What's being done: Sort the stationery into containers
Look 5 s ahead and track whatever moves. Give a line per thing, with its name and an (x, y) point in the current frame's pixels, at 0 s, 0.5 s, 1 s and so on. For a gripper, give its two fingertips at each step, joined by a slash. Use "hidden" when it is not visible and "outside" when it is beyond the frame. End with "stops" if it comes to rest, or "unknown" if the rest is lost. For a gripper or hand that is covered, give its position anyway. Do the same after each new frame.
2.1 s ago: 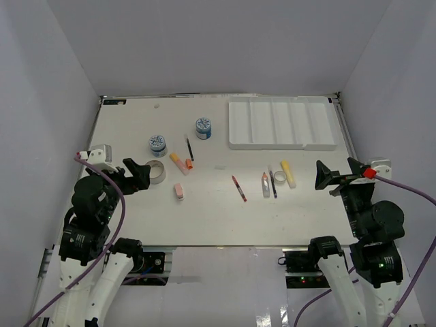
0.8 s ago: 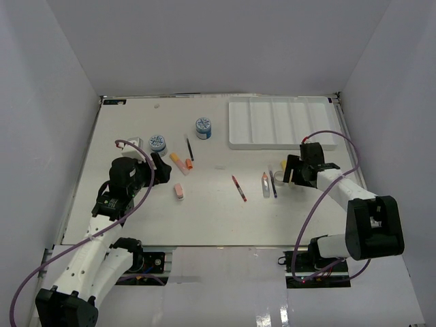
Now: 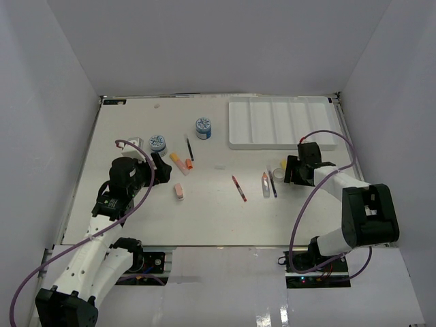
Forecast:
yellow highlighter: (287, 172) (289, 162) (293, 138) hidden (290, 129) stops
pink and orange highlighter: (179, 163) (179, 163) (179, 163) (179, 163) (179, 163) (179, 163) (179, 163) (179, 162) (179, 151) (180, 138) (184, 139)
robot's left gripper: (150, 169)/(170, 167) (150, 169)/(170, 167) (150, 170)/(171, 167) (150, 170)/(171, 168) (151, 171)/(171, 168) (160, 159)/(178, 150) (169, 161)/(186, 152) (170, 165)/(182, 159) (173, 164)/(178, 162) (178, 136)/(183, 133) (186, 142)/(191, 141)
robot's right gripper: (287, 180)/(303, 182) (290, 177)/(297, 178) (291, 152)/(297, 152) (283, 122)/(288, 122) (278, 125)/(291, 125) (289, 122)/(312, 122) (285, 145)/(306, 145) (284, 149)/(305, 148) (284, 149)/(305, 147) (270, 154)/(289, 146) (216, 168)/(231, 153)

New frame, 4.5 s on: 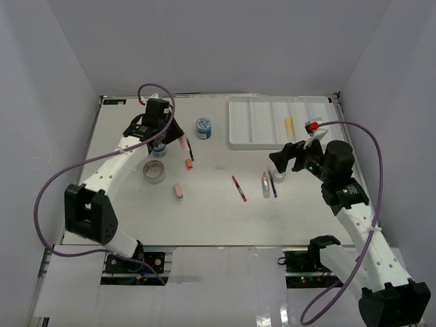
pink and orange highlighter: (180, 138) (184, 139) (187, 140) (187, 139) (188, 138) (194, 138) (231, 128) (262, 120) hidden (280, 133) (279, 133)
robot's left gripper: (178, 136)/(183, 133) (186, 142)/(191, 141) (186, 139)/(190, 138) (186, 137)/(190, 136) (187, 137)/(191, 137) (182, 138)/(196, 136) (168, 138)/(188, 139) (164, 144)/(185, 148) (168, 157)/(188, 161) stops
robot's right gripper: (270, 154)/(289, 146) (216, 168)/(231, 153) (186, 156)/(204, 142) (182, 153)/(197, 143) (183, 152)/(193, 145) (190, 149)/(193, 148) (236, 134)/(239, 133) (277, 125)/(280, 125) (280, 134)/(283, 134) (278, 133)/(287, 133) (272, 132)/(290, 131)

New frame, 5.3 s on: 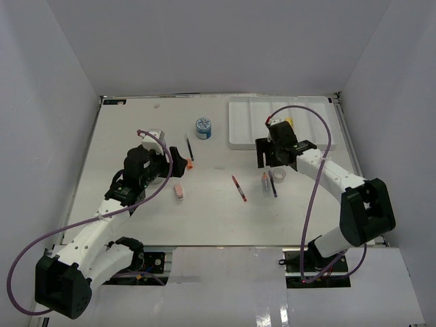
grey highlighter with orange tip: (266, 185) (266, 185) (263, 184) (244, 169) (226, 155) (222, 149) (220, 147) (219, 148) (220, 151) (223, 156) (224, 157)
robot's left gripper: (166, 158)/(186, 161) (166, 158)/(186, 161) (167, 160)/(186, 162) (176, 158)/(194, 159) (200, 147)/(215, 145) (209, 146)/(220, 145) (214, 143)/(223, 142) (219, 142)/(220, 142) (217, 146)/(219, 147) (225, 151)/(227, 152) (227, 153)/(228, 155)
robot's right gripper: (259, 163)/(276, 160) (258, 181)/(271, 180) (261, 189)/(270, 188) (257, 188)/(262, 187) (224, 161)/(228, 158) (217, 155)/(222, 152) (216, 154)/(221, 152) (216, 154)/(221, 152) (215, 161)/(229, 152) (216, 173)/(221, 158) (215, 169)/(218, 159)

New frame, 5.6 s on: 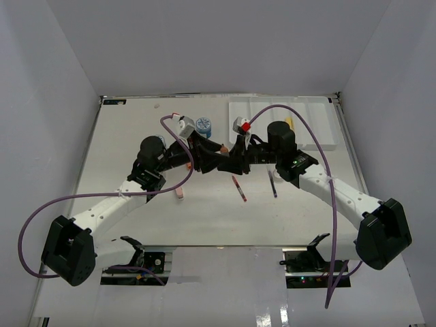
grey highlighter with orange tip: (225, 157) (234, 156) (243, 156) (250, 156) (250, 156) (250, 157) (246, 158) (233, 151) (221, 140) stops
orange cap: (189, 163) (189, 163) (189, 163) (189, 163) (188, 163) (187, 163) (190, 158) (206, 117) (213, 111) (215, 117) (216, 122)
robot's left gripper: (223, 147)/(229, 158) (198, 135)/(217, 138) (181, 155)/(200, 151) (179, 162)/(194, 158) (181, 164)/(193, 162) (182, 164)/(189, 163) (188, 158)/(192, 157) (205, 114)/(209, 115) (214, 107)/(216, 110) (217, 113)/(219, 116) (218, 119)/(219, 122)
robot's right gripper: (217, 167)/(218, 163) (233, 160)/(235, 157) (241, 159)/(244, 156) (243, 164)/(246, 161) (243, 164)/(245, 162) (243, 165)/(245, 162) (239, 168)/(241, 165) (223, 161)/(224, 159) (211, 153)/(211, 150) stops

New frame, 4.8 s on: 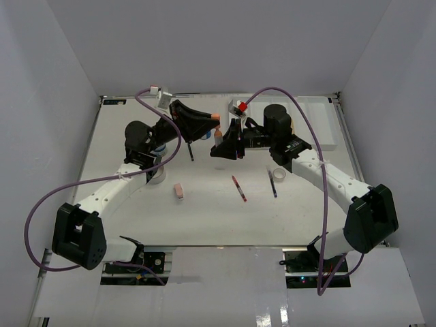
grey highlighter with orange tip: (219, 141) (219, 142) (218, 141) (218, 140) (217, 138) (217, 135) (219, 133) (220, 132) (219, 138) stops
robot's left gripper: (218, 117)/(219, 120) (218, 120)/(219, 123) (217, 122)/(218, 126) (216, 122)/(217, 126) (216, 121)/(217, 125) (216, 120)/(218, 123) (217, 126)/(226, 138) (208, 110)/(218, 125) (216, 101)/(225, 114) (218, 106)/(224, 116) (219, 108)/(224, 118)
robot's right gripper: (210, 153)/(210, 150) (209, 153)/(210, 150) (209, 153)/(209, 150) (208, 152)/(208, 149) (208, 150)/(208, 147) (207, 146)/(208, 144) (207, 141)/(207, 139) (210, 143)/(210, 140) (211, 150)/(211, 148) stops

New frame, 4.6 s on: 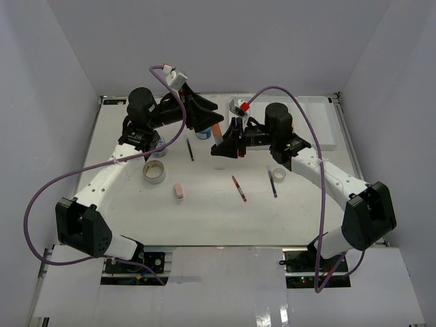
orange cap: (215, 127) (216, 127) (216, 127) (215, 128) (213, 128) (215, 129) (216, 126) (218, 127) (219, 128) (221, 128) (223, 124)
robot's left gripper: (218, 106)/(224, 117) (220, 110)/(223, 119) (221, 115)/(222, 120) (221, 118)/(222, 121) (220, 119)/(221, 122) (221, 120)/(222, 124) (222, 119)/(223, 122) (223, 118)/(225, 122) (225, 116)/(226, 120) (227, 121)/(228, 124) (228, 129)/(232, 138)

